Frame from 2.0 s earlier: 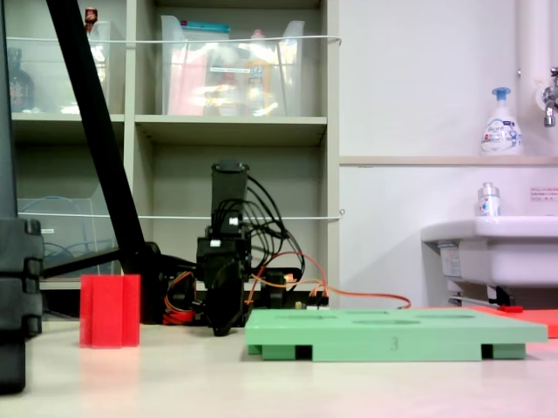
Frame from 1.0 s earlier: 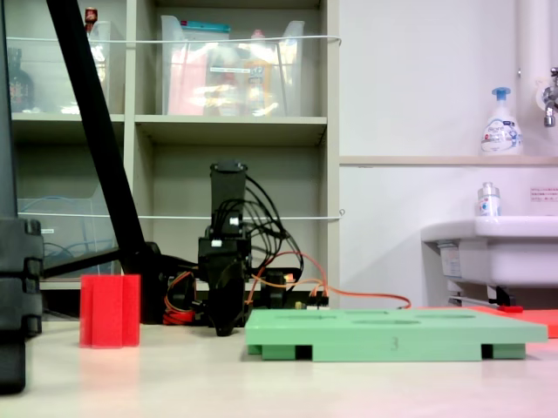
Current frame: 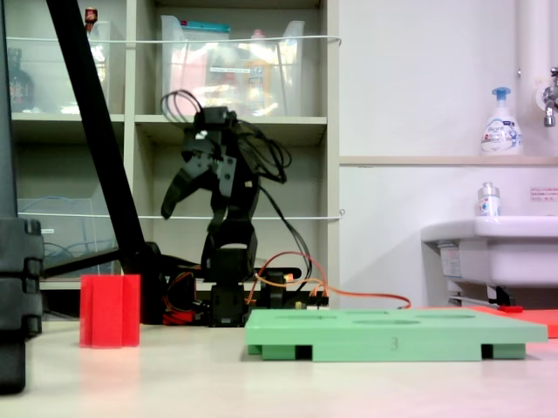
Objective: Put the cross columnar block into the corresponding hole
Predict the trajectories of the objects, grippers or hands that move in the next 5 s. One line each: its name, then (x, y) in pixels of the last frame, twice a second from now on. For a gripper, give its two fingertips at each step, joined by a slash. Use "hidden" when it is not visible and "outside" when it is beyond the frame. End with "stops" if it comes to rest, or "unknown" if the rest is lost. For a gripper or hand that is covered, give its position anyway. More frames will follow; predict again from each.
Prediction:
red cross-shaped block: (110, 311) (110, 311) (110, 311) (110, 311) (110, 311) (113, 311) (118, 309) (132, 303) (197, 260) (270, 249) (294, 266)
black robot gripper: (166, 218)/(212, 233) (106, 212)/(168, 233) (63, 219)/(150, 263) (60, 239)/(155, 286) (43, 276)/(159, 313) (66, 294)/(148, 317) (76, 295)/(153, 307) (103, 285)/(171, 296) (169, 244)/(234, 254) (239, 235)/(307, 243) (263, 251)/(331, 260)

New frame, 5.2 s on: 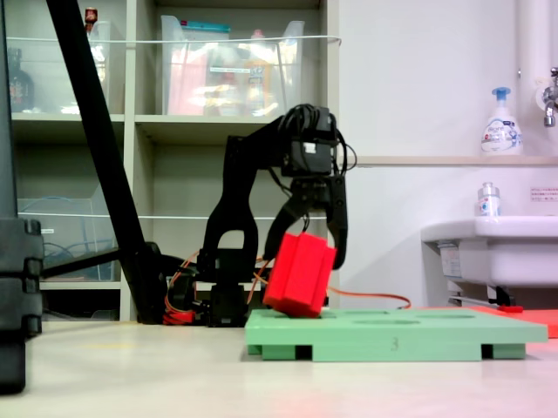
red cross-shaped block: (299, 274) (305, 274) (311, 279) (310, 280) (311, 287) (311, 293) (310, 297) (303, 309) stops
black robot gripper: (268, 259)/(336, 268) (275, 259)/(343, 268) (282, 265)/(349, 274) (282, 266)/(349, 276) (281, 273)/(349, 283) (281, 279)/(350, 289) (274, 277)/(347, 294) (246, 235)/(333, 272) (236, 126)/(315, 149) (231, 200)/(284, 215) (226, 275)/(252, 281)

